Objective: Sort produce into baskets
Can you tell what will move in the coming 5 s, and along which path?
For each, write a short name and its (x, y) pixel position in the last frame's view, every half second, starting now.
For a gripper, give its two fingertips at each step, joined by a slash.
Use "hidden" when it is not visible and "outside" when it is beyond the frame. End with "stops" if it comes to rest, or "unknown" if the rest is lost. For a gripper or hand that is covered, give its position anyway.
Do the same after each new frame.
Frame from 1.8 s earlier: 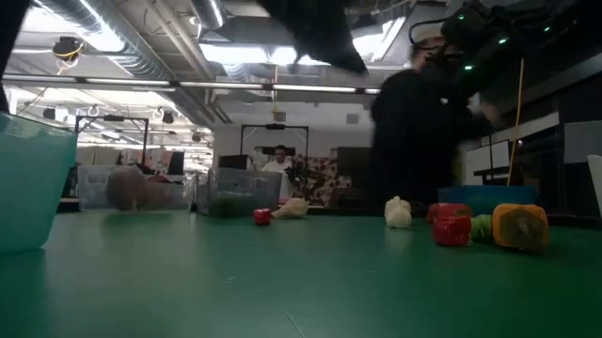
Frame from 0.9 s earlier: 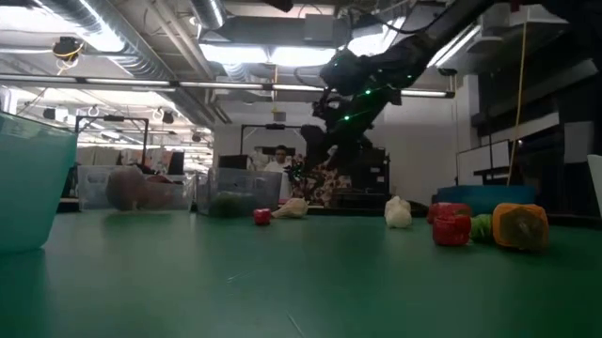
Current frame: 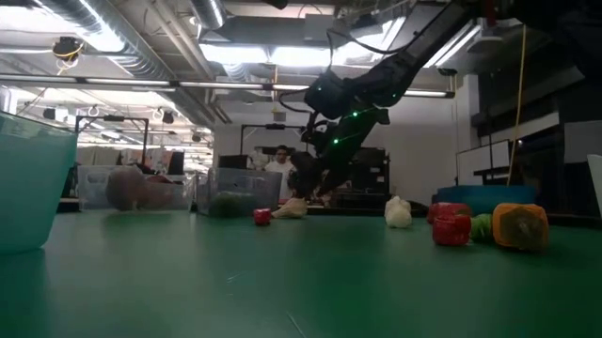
beige garlic bulb: (292, 208) (264, 207) (236, 206) (221, 205) (217, 206) (215, 206) (228, 205) (242, 205) stops
robot's left gripper: (285, 7)/(286, 7) outside (261, 19)/(263, 19) (252, 77)/(268, 82) (245, 132)/(270, 136) (208, 159)/(232, 167) (206, 205)/(229, 212) (220, 215)/(244, 220) (260, 123)/(283, 117) (228, 107)/(249, 103) (255, 157)/(255, 157)
robot's right gripper: (297, 198)/(320, 196) (287, 215)/(306, 213) (304, 172)/(321, 163) (414, 54)/(426, 59) (480, 33)/(496, 45) (483, 51)/(498, 60) (483, 52)/(498, 60) (480, 49)/(496, 59) (408, 87)/(421, 105) (356, 101)/(372, 115) (391, 67)/(406, 81)

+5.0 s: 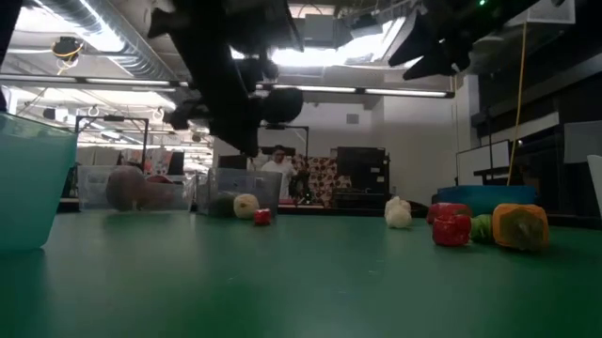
beige garlic bulb: (245, 206) (245, 206) (245, 206) (239, 205) (232, 203) (219, 203) (195, 204) (171, 206) (185, 209) (199, 211) (208, 213)
small red pepper: (262, 217) (262, 217) (262, 217) (262, 217) (262, 217) (276, 218) (309, 221) (341, 224) stops
robot's left gripper: (255, 157)/(255, 157) (248, 184)/(248, 184) (244, 196)/(244, 196) (328, 171)/(328, 171) (250, 181)/(250, 181) (258, 220)/(258, 220) (210, 149)/(210, 149) (172, 197)/(172, 197) (262, 191)/(262, 191) (289, 164)/(295, 163) (247, 177)/(237, 179)
robot's right gripper: (391, 67)/(406, 81) (399, 76)/(413, 89) (400, 77)/(414, 90) (400, 77)/(414, 90) (401, 79)/(414, 91) (405, 84)/(417, 95) (405, 84)/(417, 96) (405, 82)/(416, 96) (405, 82)/(416, 96) (410, 88)/(420, 101) (410, 89)/(420, 101)

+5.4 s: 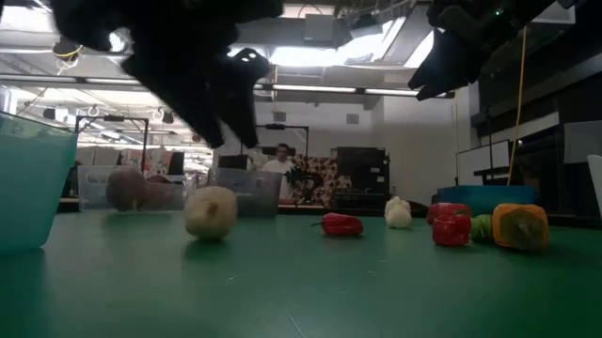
beige garlic bulb: (211, 213) (211, 213) (211, 213) (224, 205) (236, 193) hidden hidden hidden hidden hidden hidden
translucent teal basket: (32, 182) (32, 182) (39, 183) (49, 184) stops
robot's left gripper: (250, 147)/(216, 145) (228, 174)/(175, 175) (242, 214)/(193, 222) (235, 220)/(206, 225) (269, 178)/(248, 178) (158, 22)/outside outside outside outside outside outside
robot's right gripper: (411, 89)/(421, 102) (411, 89)/(420, 102) (411, 89)/(420, 102) (411, 89)/(420, 102) (411, 89)/(420, 102) (411, 89)/(421, 102) (415, 92)/(423, 105) (418, 95)/(425, 108) (420, 98)/(427, 110) stops

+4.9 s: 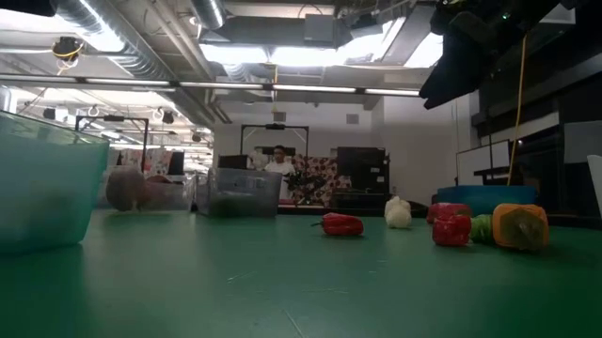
small red pepper: (341, 224) (341, 224) (341, 224) (341, 224) (343, 225) (346, 225) (346, 225) (346, 220) (345, 206) (343, 167) (347, 113)
robot's left gripper: outside (240, 87)/(242, 79) (311, 128)/(322, 125) (339, 173)/(351, 177) (347, 206)/(361, 205) (346, 211)/(359, 207) (346, 231)/(358, 226) (345, 231)/(352, 229) (343, 216)/(347, 214) (350, 166)/(354, 163) (344, 114)/(347, 109)
robot's right gripper: (422, 99)/(428, 111) (422, 99)/(429, 111) (421, 95)/(429, 107) (419, 85)/(428, 99) (420, 85)/(428, 99) (421, 86)/(429, 100) (429, 94)/(435, 107) (428, 93)/(435, 107) (429, 94)/(436, 107) (432, 88)/(438, 102) (443, 59)/(448, 81)

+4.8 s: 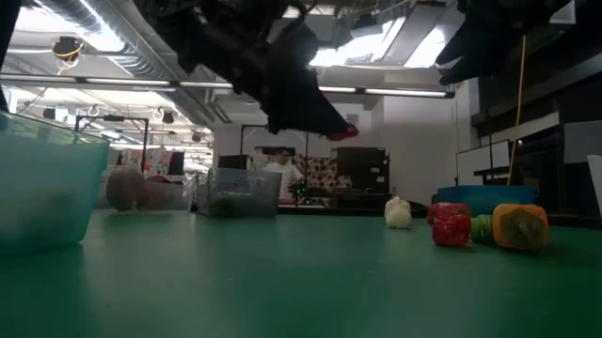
small red pepper: (340, 131) (362, 78) (388, 34) hidden hidden hidden hidden hidden hidden hidden hidden
robot's left gripper: (343, 133)/(346, 129) (363, 77)/(365, 70) (393, 37)/(397, 29) (519, 46)/(527, 39) outside outside outside (534, 83)/(557, 78) (421, 164)/(424, 161) (411, 155)/(416, 149) (420, 159)/(427, 154)
robot's right gripper: (439, 66)/(445, 86) (446, 54)/(450, 78) (454, 44)/(460, 68) (471, 24)/(475, 53) (472, 27)/(476, 55) (473, 29)/(478, 58) (476, 34)/(480, 61) (483, 43)/(485, 70) (485, 46)/(487, 72) stops

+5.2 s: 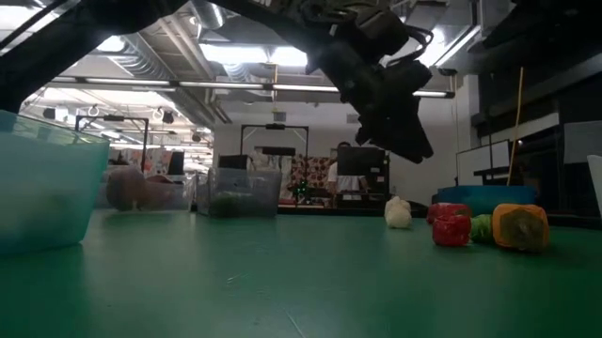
white garlic bulb: (399, 216) (399, 216) (399, 216) (399, 216) (399, 216) (399, 216) (399, 216) (399, 216) hidden (394, 193) (363, 103)
robot's left gripper: (420, 159)/(429, 153) (405, 8)/outside outside (246, 44)/(247, 39) (330, 79)/(332, 72) (388, 129)/(395, 127) (412, 181)/(424, 183) (405, 213)/(417, 217) (407, 227)/(421, 229) (409, 222)/(416, 222) (382, 114)/(382, 102)

